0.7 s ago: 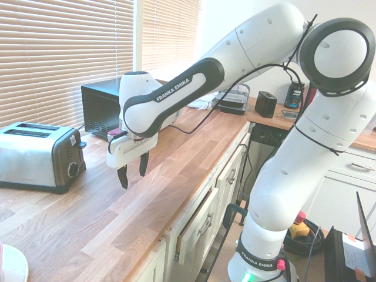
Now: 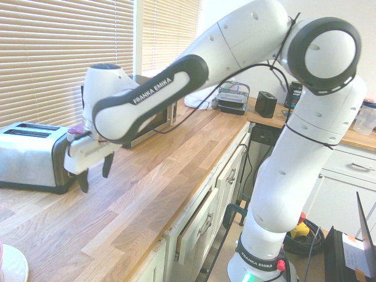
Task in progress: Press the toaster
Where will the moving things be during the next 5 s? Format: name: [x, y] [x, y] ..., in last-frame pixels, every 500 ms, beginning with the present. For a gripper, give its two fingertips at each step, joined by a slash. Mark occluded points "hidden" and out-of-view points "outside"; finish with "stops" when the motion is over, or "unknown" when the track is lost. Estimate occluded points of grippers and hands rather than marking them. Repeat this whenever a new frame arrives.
black toaster lever: hidden hidden [83, 145] [83, 145] [83, 145] [83, 145] [83, 146] [83, 149] [83, 152] stops
robot gripper: [86, 193]/[105, 177] [70, 161]/[91, 151] [62, 141]/[83, 134] [66, 140]/[86, 134] [71, 139]/[86, 134] [75, 134]/[83, 132] [77, 137]/[81, 136] [77, 146]/[81, 144] [78, 152]/[81, 150] stops

